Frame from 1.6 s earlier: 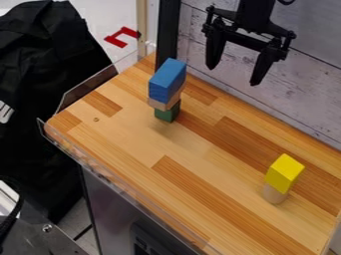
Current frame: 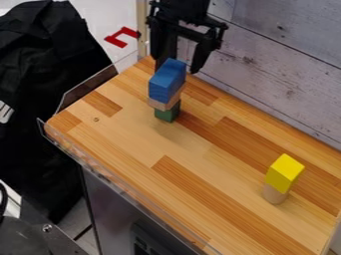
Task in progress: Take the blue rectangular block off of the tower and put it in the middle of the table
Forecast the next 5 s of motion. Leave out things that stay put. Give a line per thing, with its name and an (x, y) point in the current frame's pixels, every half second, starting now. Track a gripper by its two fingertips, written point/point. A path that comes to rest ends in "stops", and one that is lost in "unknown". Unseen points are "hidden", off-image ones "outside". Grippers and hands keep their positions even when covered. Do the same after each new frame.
blue rectangular block: (167, 80) (167, 80) (167, 80) (167, 81) (166, 81) (196, 67) (233, 102) (231, 134) (228, 140) (226, 144) (225, 147)
black robot gripper: (156, 58)/(193, 73) (147, 67)/(185, 80) (149, 81)/(186, 94) (152, 84)/(181, 93) (151, 85)/(177, 92) (182, 71)/(209, 80) (218, 106)/(247, 112) (223, 143)/(249, 137) (223, 152)/(245, 141) (223, 159)/(243, 145) (221, 157)/(243, 140)

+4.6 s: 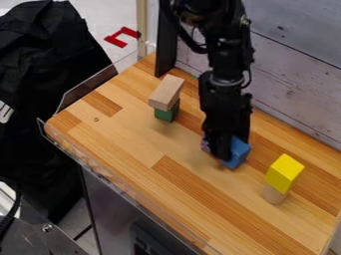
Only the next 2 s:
black robot gripper: (223, 160)/(242, 145) (220, 157)/(243, 139) (230, 133)/(262, 119) (247, 89)/(293, 89) (227, 83)/(277, 95)

